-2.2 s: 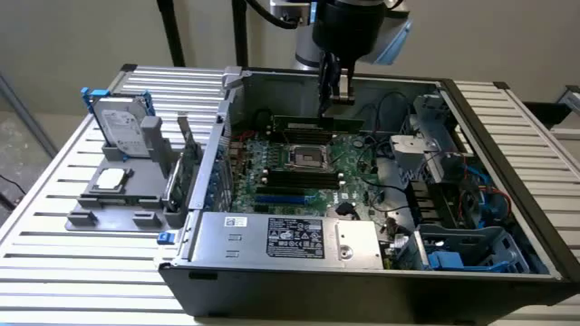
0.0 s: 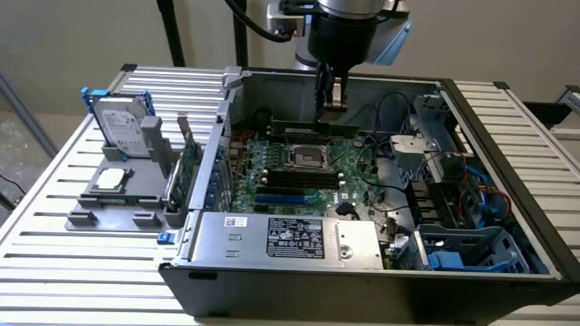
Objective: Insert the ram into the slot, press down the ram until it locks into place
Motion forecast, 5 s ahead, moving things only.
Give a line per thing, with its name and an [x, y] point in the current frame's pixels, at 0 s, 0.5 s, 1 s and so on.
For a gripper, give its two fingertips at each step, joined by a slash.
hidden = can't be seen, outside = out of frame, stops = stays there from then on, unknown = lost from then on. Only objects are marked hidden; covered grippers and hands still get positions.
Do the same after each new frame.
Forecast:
green RAM stick: [315, 129] [314, 133] [312, 136] [311, 140] [309, 143] [309, 147] [308, 151] [308, 155] [307, 158] [306, 163] [305, 167]
black robot gripper: [321, 128]/[322, 124] [319, 131]/[320, 128] [318, 135]/[319, 131] [316, 139]/[317, 135] [315, 142]/[316, 139] [313, 146]/[314, 143] [313, 150]/[314, 147] [312, 154]/[313, 150] [311, 157]/[312, 154] [310, 162]/[311, 158] [309, 166]/[310, 162]

